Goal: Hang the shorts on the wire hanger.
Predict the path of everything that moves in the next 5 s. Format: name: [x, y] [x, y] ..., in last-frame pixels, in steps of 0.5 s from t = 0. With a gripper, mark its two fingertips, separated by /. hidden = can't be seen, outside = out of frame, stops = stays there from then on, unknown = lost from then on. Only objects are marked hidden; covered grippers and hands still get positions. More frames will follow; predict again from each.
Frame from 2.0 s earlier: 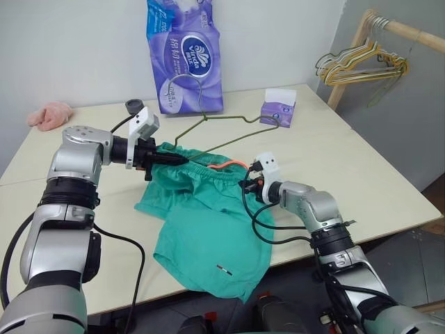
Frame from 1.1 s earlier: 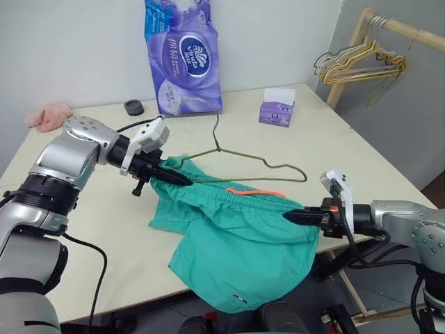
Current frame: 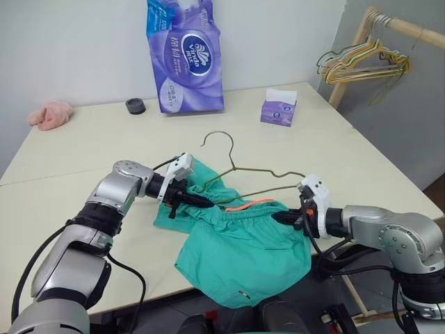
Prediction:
green shorts: [236, 240] [235, 237] [235, 236] [233, 235] [233, 235] [234, 237] [234, 237] [234, 236] [234, 236] [234, 235] [231, 231]
olive green wire hanger: [240, 175] [248, 179] [254, 185] [249, 179] [249, 183] [253, 195] [254, 196] [256, 193] [257, 190] [253, 188] [249, 186]
left gripper: [214, 205]/[213, 203] [220, 204]/[217, 195] [226, 208]/[222, 188] [227, 213]/[223, 188] [225, 213]/[222, 194] [223, 206]/[222, 202] [224, 204]/[223, 201] [227, 201]/[226, 198] [230, 200]/[229, 192] [234, 205]/[231, 179] [204, 145]/[190, 124]
right gripper: [271, 216]/[273, 214] [284, 223]/[289, 214] [295, 215]/[303, 198] [300, 185]/[308, 168] [295, 192]/[304, 168] [296, 188]/[304, 163] [312, 184]/[320, 159] [299, 202]/[304, 182] [288, 216]/[290, 201] [284, 211]/[285, 207] [280, 211]/[281, 207]

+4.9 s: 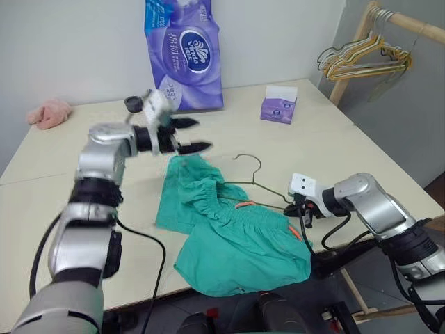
green shorts: [232, 232] [227, 228] [229, 209] [245, 177] [238, 192] [236, 200] [237, 205] [237, 207] [237, 207] [234, 209] [232, 209]
olive green wire hanger: [252, 189] [238, 176] [245, 130] [271, 88] [248, 115] [233, 132] [240, 132] [238, 128] [232, 119] [225, 122] [221, 122]
left gripper: [213, 145]/[200, 122] [168, 148]/[152, 131] [175, 143]/[160, 128] [197, 116]/[180, 98] [201, 125]/[191, 92] [200, 152]/[191, 125] [206, 151]/[203, 143] [205, 152]/[203, 149] [199, 152]/[198, 149] [194, 156]/[192, 154] [191, 159]/[189, 157]
right gripper: [283, 212]/[284, 209] [267, 204]/[268, 201] [266, 168]/[267, 166] [286, 134]/[289, 131] [270, 154]/[273, 151] [265, 163]/[267, 160] [272, 164]/[275, 161] [287, 176]/[294, 161] [297, 187]/[309, 162] [264, 183]/[270, 171] [245, 178]/[247, 176]

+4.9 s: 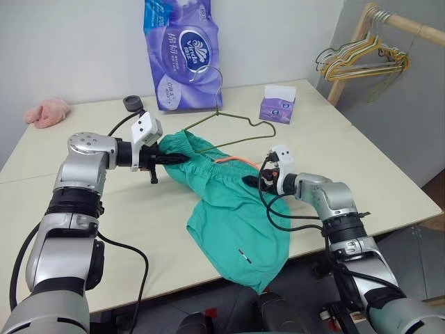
green shorts: [232, 209] [233, 209] [243, 206] [246, 209] [252, 210] [256, 210] [259, 211] [262, 211] stops
olive green wire hanger: [221, 122] [221, 122] [235, 131] [233, 140] [234, 152] [238, 160] [243, 165] [249, 171] [249, 174] [249, 173] [250, 168]
left gripper: [191, 159]/[189, 157] [191, 159]/[190, 157] [198, 166]/[196, 164] [194, 168]/[192, 166] [194, 176]/[193, 174] [198, 182]/[197, 180] [204, 186]/[203, 184] [210, 191]/[209, 189] [210, 193]/[209, 191] [210, 189]/[206, 182] [211, 178]/[200, 157]
right gripper: [242, 179]/[245, 177] [255, 175]/[257, 173] [282, 173]/[285, 171] [290, 178]/[292, 176] [296, 177]/[300, 171] [296, 180]/[303, 169] [294, 184]/[302, 168] [292, 188]/[301, 167] [280, 193]/[291, 172] [272, 194]/[282, 176] [274, 192]/[282, 182]

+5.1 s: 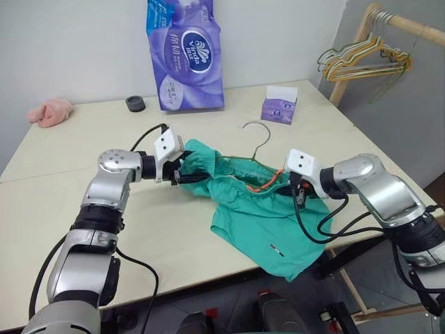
green shorts: [262, 209] [265, 206] [264, 199] [276, 192] [337, 198] [412, 186] [438, 209] [436, 222] [428, 202] [432, 218] [433, 235]
olive green wire hanger: [250, 167] [262, 164] [271, 150] [295, 139] [396, 142] hidden hidden hidden hidden hidden hidden
left gripper: [211, 175]/[199, 152] [208, 165]/[197, 143] [191, 140]/[179, 120] [204, 146]/[195, 125] [300, 176]/[291, 145] [384, 178]/[375, 138] [425, 156]/[412, 113] [427, 135]/[409, 94] [424, 134]/[406, 93] [422, 134]/[404, 93] [421, 137]/[403, 96]
right gripper: [275, 191]/[282, 183] [290, 191]/[293, 188] [292, 182]/[295, 179] [309, 178]/[311, 175] [386, 191]/[388, 189] outside outside outside outside outside outside

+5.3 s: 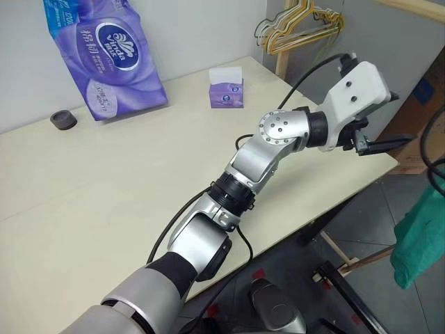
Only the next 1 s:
green shorts: [428, 226] [428, 216] hidden
left gripper: [417, 136]/[400, 97] [218, 116]/[188, 111] [170, 162]/[133, 164]
right gripper: outside [324, 131]/[361, 114] [269, 146]/[295, 133]

